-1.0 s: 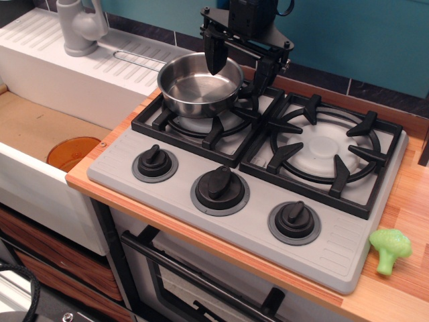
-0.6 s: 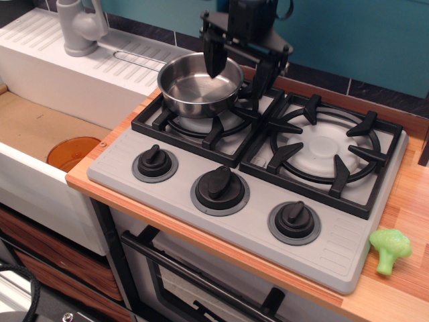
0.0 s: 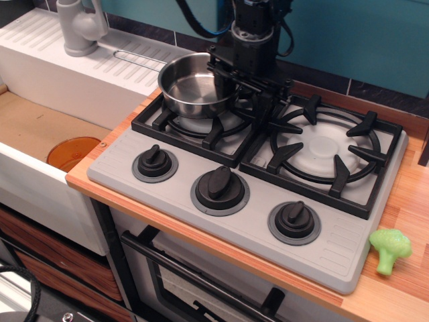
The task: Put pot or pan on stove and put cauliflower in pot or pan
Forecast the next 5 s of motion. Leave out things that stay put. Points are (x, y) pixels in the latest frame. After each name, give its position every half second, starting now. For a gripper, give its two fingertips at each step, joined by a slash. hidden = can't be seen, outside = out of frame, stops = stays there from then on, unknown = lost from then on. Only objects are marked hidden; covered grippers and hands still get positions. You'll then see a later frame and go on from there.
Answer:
steel pot with wire handle: (200, 85) (217, 90) (214, 95) (251, 84) (284, 81) (319, 110) (340, 131) (343, 140) stops
black robot gripper: (223, 104)/(259, 121) (243, 106)/(257, 119) (244, 107)/(254, 121) (285, 98)/(294, 115) (321, 96)/(331, 115) (353, 132)/(364, 145) (371, 149)/(385, 161) (350, 145)/(393, 168) (322, 115)/(379, 148) (335, 141)/(394, 173) (349, 167)/(409, 199)

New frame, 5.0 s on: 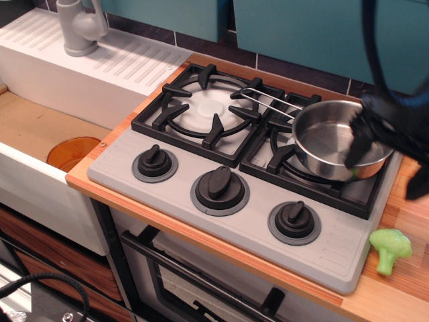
steel pot with wire handle: (343, 140) (343, 140) (343, 140) (343, 140) (343, 140) (343, 140) (343, 140) (341, 138) (339, 134) stops
green toy cauliflower: (389, 249) (389, 249) (389, 249) (389, 249) (389, 249) (390, 249) (391, 250) (388, 219) (388, 161) (354, 131) (315, 123)
black robot gripper: (349, 167)/(409, 199) (364, 203)/(422, 234) (364, 218)/(422, 246) (363, 233)/(422, 260) (363, 248)/(418, 273) (366, 255)/(409, 276) (367, 257)/(403, 275) (361, 224)/(400, 243) (361, 165)/(401, 182) (344, 129)/(385, 145) (330, 116)/(387, 138)

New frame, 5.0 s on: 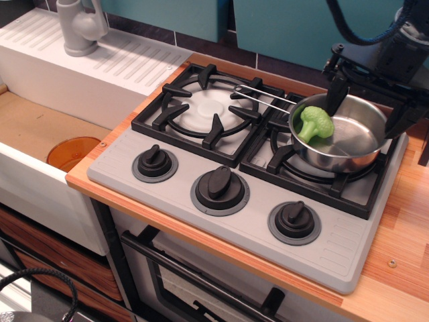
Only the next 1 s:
black robot gripper: (330, 116)/(387, 138) (295, 102)/(353, 124) (257, 81)/(310, 103)

